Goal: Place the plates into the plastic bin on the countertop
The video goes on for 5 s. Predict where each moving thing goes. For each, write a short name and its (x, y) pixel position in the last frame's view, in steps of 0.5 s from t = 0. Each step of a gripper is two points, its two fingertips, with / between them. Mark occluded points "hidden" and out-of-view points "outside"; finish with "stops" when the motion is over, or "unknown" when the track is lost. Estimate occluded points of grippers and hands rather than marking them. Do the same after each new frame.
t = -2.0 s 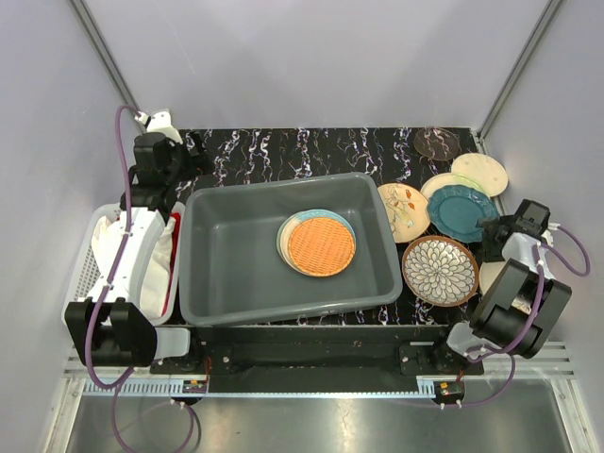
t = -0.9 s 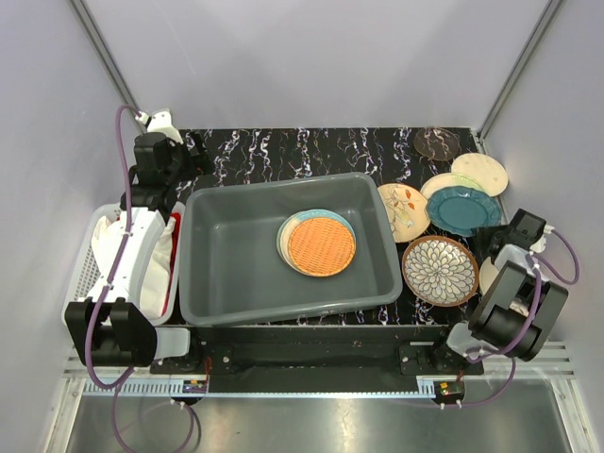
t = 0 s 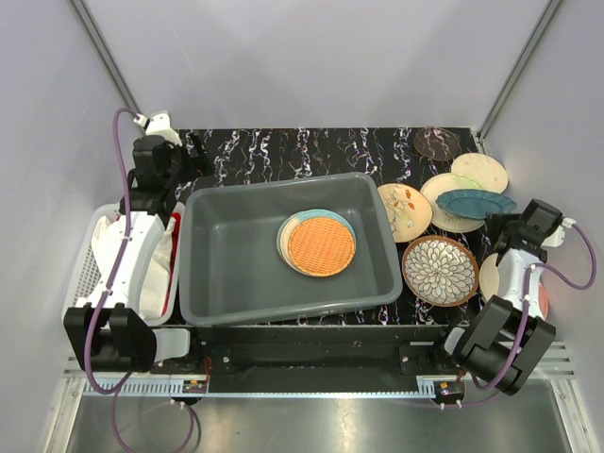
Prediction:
teal scalloped plate: (476, 204) (455, 172) (391, 125) (315, 214) (321, 234) (322, 241) (317, 242) (311, 242) stops
orange woven plate: (321, 246) (321, 246) (321, 246) (321, 246) (315, 245) (309, 246) (308, 245) (308, 244) hidden hidden hidden
right gripper: (487, 215)/(488, 222) (469, 184)/(470, 190) (414, 137)/(417, 143) (338, 195)/(343, 199) (346, 215)/(350, 219) (349, 229)/(357, 231) (341, 228)/(360, 232) (342, 220)/(363, 226) (370, 204)/(389, 213) (415, 194)/(432, 209) (419, 212)/(438, 226)

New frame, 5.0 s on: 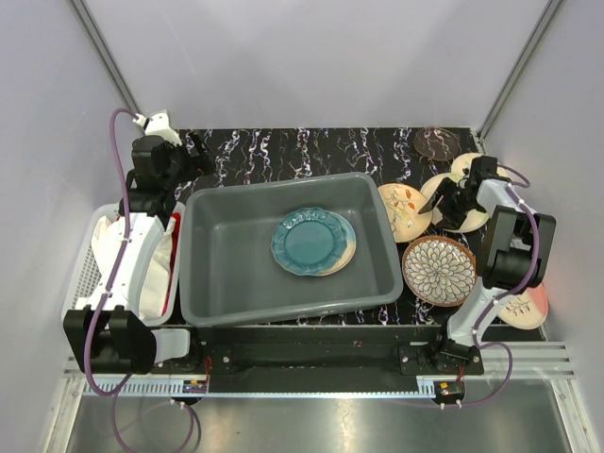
peach plate with bird pattern: (399, 212) (399, 212) (403, 205) (407, 198) (411, 190) (425, 156) (374, 157) (327, 201) (321, 237) (310, 239) (307, 239)
right gripper: (419, 212)/(438, 226) (412, 215)/(432, 226) (418, 209)/(434, 217) (424, 202)/(436, 209) (431, 195)/(438, 201) (447, 162)/(453, 170) (398, 160)/(405, 166) (353, 194)/(359, 197) (343, 225)/(350, 226) (334, 227)/(343, 228) (335, 225)/(353, 228)

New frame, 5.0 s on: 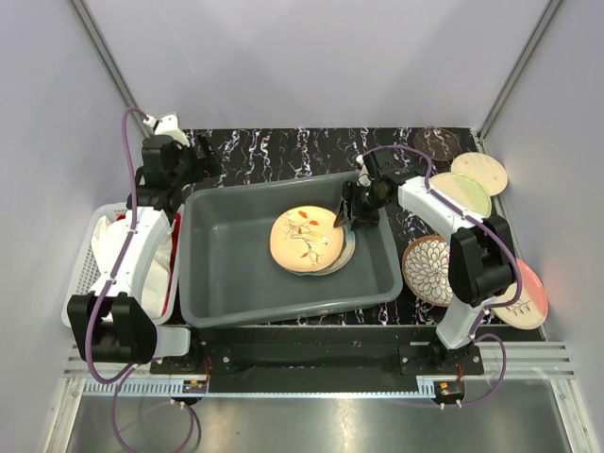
brown-rimmed petal pattern plate: (440, 271) (440, 271) (440, 271) (440, 271) (440, 271) (440, 271) (440, 272) (443, 273) (434, 243) (436, 204) (429, 162)
right gripper: (335, 226)/(353, 228) (331, 221)/(355, 224) (336, 198)/(363, 204) (364, 201)/(388, 214) (398, 218)/(418, 240) (411, 234)/(426, 255) (415, 240)/(422, 254) (421, 240)/(425, 249) (418, 211)/(424, 217) (422, 176)/(429, 180) (414, 141)/(421, 145)

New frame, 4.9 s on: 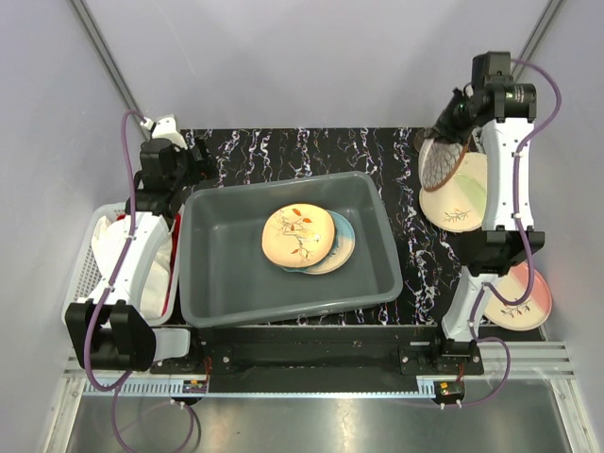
brown-rimmed petal pattern plate: (443, 160) (383, 171) (334, 187) (342, 207) (348, 218) (349, 221) (343, 220) (336, 219) stops
right gripper: (427, 136)/(434, 141) (371, 157)/(379, 159) (325, 181)/(334, 181) (330, 200)/(339, 199) (334, 212)/(342, 209) (331, 213)/(344, 210) (323, 208)/(345, 206) (322, 200)/(349, 200) (403, 193)/(431, 209) (448, 230)/(476, 255) (449, 243)/(478, 270)

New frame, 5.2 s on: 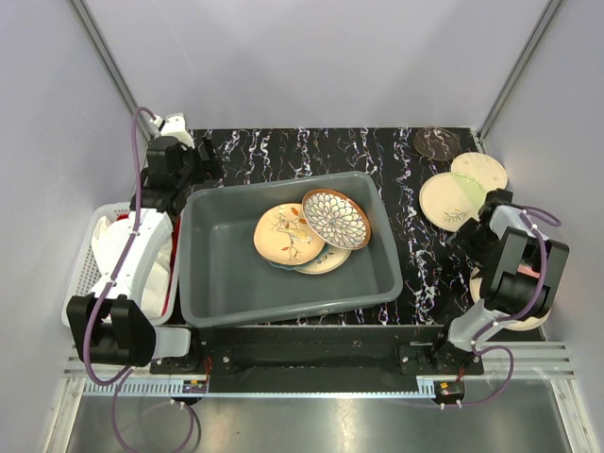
cream and pink plate: (511, 293) (481, 278) (453, 264) (445, 260) (444, 259) (444, 259) (437, 253) (431, 241) (424, 228) (423, 230) (423, 233)
cream and green plate: (455, 202) (454, 201) (454, 200) (454, 199) (454, 198) (454, 198) (453, 197) (451, 191) (449, 183) stops
small cream plate: (479, 175) (479, 174) (478, 173) (478, 172) (478, 172) (478, 172) (478, 171) (476, 166) (474, 159) stops
left gripper: (220, 175)/(207, 140) (220, 175)/(207, 140) (220, 175)/(207, 140) (220, 175)/(207, 140) (220, 175)/(207, 140) (221, 175)/(208, 140) (222, 172)/(208, 136) (225, 170)/(212, 133) (230, 166)/(220, 129) stops
right gripper: (448, 243)/(478, 269) (433, 225)/(455, 252) (423, 210)/(438, 238) (446, 218)/(466, 246) (454, 257)/(476, 273) (455, 271)/(470, 280) (453, 279)/(464, 284) (453, 258)/(462, 265) (451, 235)/(461, 241) (452, 215)/(462, 230) (450, 206)/(465, 223)

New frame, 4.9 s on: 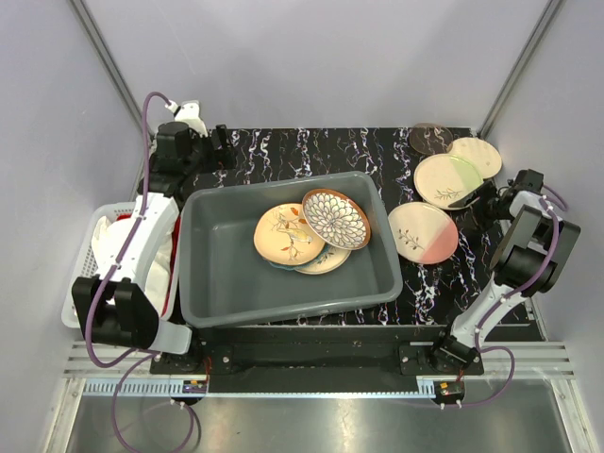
cream and green plate: (448, 182) (448, 181) (447, 177) (443, 172) (430, 169) (423, 183) stops
right gripper: (449, 206)/(466, 225) (450, 204)/(460, 216) (446, 195)/(451, 207) (444, 192)/(446, 202) (442, 183)/(445, 194) (433, 197)/(439, 209) (426, 215)/(437, 233) (433, 199)/(437, 223) (427, 197)/(431, 220) (426, 202)/(430, 219) (428, 206)/(432, 219)

